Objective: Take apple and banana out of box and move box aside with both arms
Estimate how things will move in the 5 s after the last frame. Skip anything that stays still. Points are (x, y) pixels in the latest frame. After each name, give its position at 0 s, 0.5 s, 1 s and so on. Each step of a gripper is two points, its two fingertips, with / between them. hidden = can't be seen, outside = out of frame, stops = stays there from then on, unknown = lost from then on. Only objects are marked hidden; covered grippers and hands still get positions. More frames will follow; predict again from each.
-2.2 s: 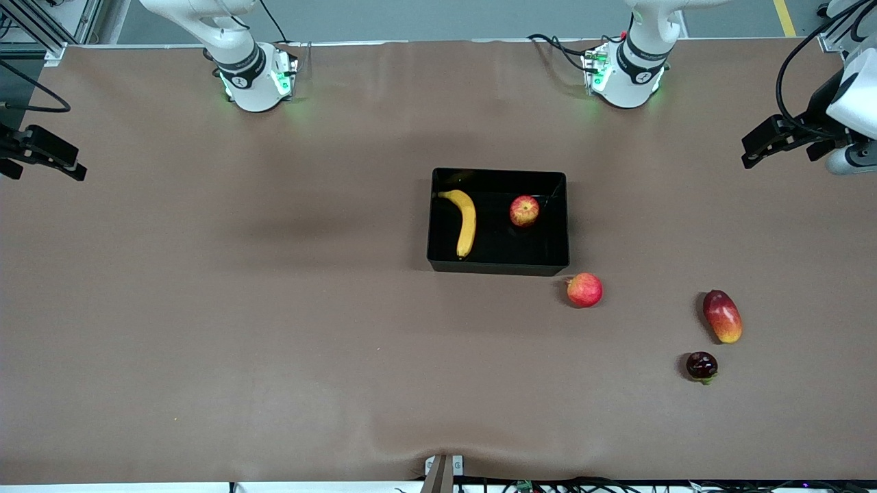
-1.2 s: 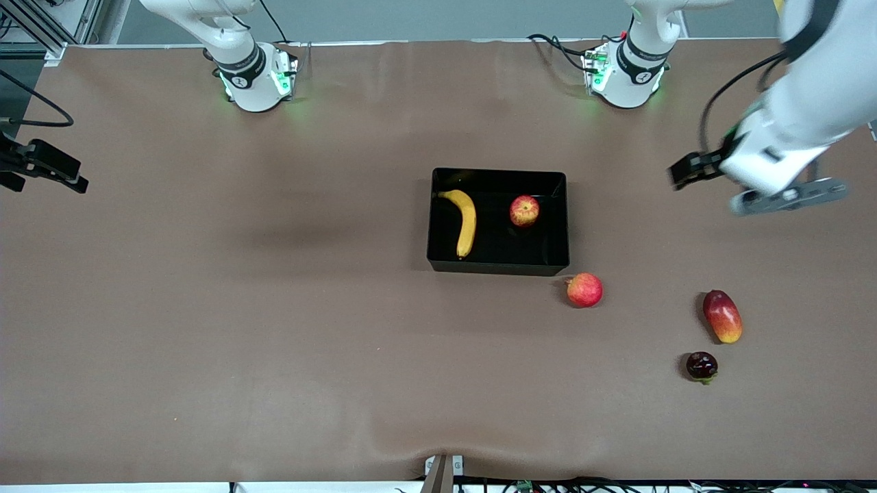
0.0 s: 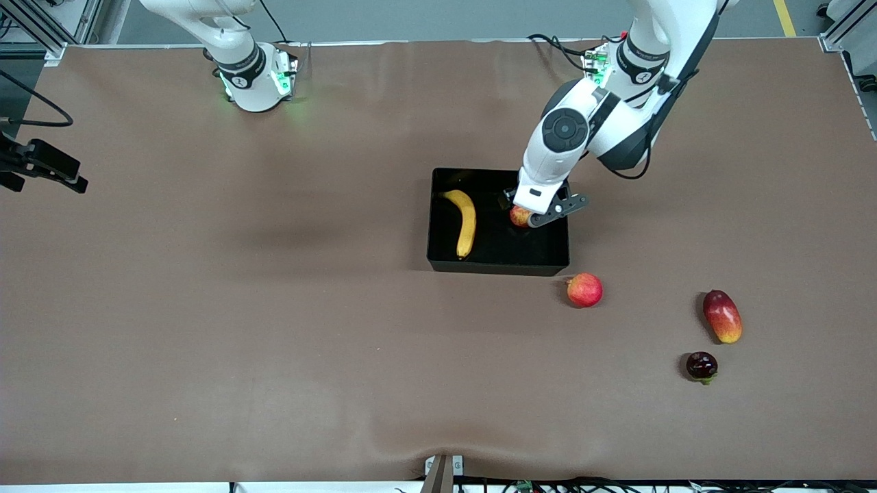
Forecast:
red-yellow apple: (523, 211) (523, 211) hidden hidden hidden (595, 246) (656, 277) (650, 313) (635, 332) stops
robot's left gripper: (510, 206)/(544, 191) (505, 209)/(537, 195) (505, 212)/(536, 198) (508, 213)/(537, 201) (514, 218)/(540, 206) (577, 243)/(608, 228) (647, 278)/(676, 264) (637, 315)/(665, 303) (621, 333)/(647, 323) (622, 341)/(657, 329) (574, 286)/(615, 278)

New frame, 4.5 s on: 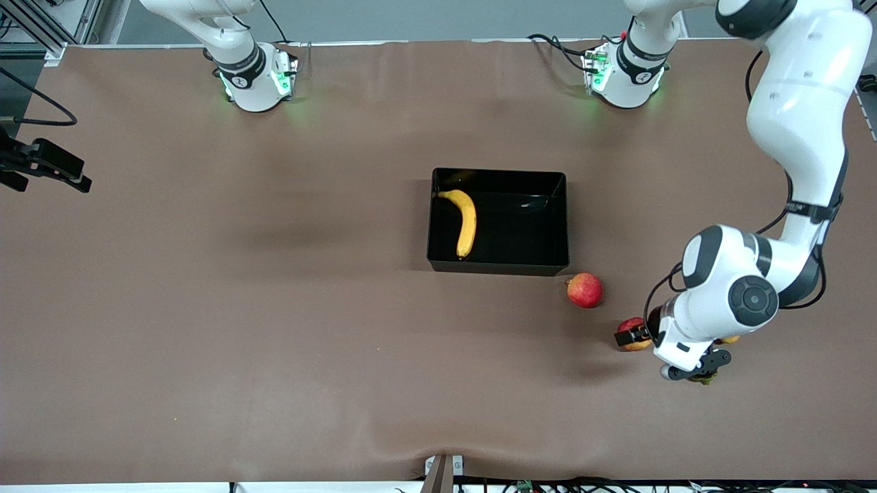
yellow banana: (463, 220) (463, 220) (463, 220) (463, 220) (463, 221) (461, 222) (460, 219) (483, 215) (549, 221) (633, 238) (690, 253)
robot's left gripper: (621, 340)/(657, 328) (570, 283)/(611, 275) (484, 233)/(521, 232) (460, 225)/(496, 230) (452, 226)/(484, 228) (458, 230)/(472, 231) (453, 229)/(468, 229) (481, 227)/(497, 224) (549, 231)/(567, 227) (634, 254)/(652, 251) (689, 266)/(706, 265)
robot's right gripper: (27, 186)/(86, 187) (27, 186)/(86, 187) (28, 186)/(87, 187) (28, 186)/(87, 187) (28, 185)/(87, 186) (38, 179)/(96, 179) (60, 180)/(118, 178) (193, 202)/(243, 193) (271, 215)/(315, 204) (334, 233)/(374, 219) (387, 231)/(425, 219)

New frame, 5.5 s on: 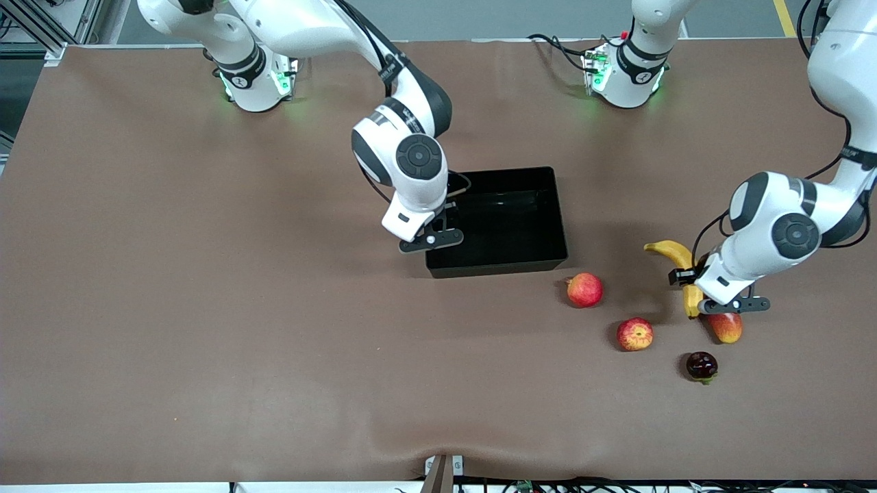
yellow banana: (682, 271) (670, 283) (665, 288) stops
black rectangular box: (493, 222) (493, 222) (492, 221) (471, 224) (376, 278) (262, 281) (175, 279) (174, 286) (181, 288) stops
robot's left gripper: (679, 284)/(694, 283) (664, 294)/(682, 292) (669, 303)/(708, 297) (712, 295)/(760, 284) (726, 264)/(782, 255) (723, 243)/(779, 233) (753, 210)/(811, 201) (751, 182)/(809, 170) (743, 172)/(798, 161) (747, 169)/(803, 159) (746, 165)/(803, 155)
robot's right gripper: (405, 230)/(443, 222) (410, 234)/(441, 228) (423, 231)/(427, 230) (408, 231)/(410, 231) (303, 281)/(306, 281) (170, 289)/(173, 289) (99, 281)/(101, 282) (105, 291)/(107, 291) (68, 311)/(94, 308) (98, 303)/(138, 302) (93, 267)/(133, 265)

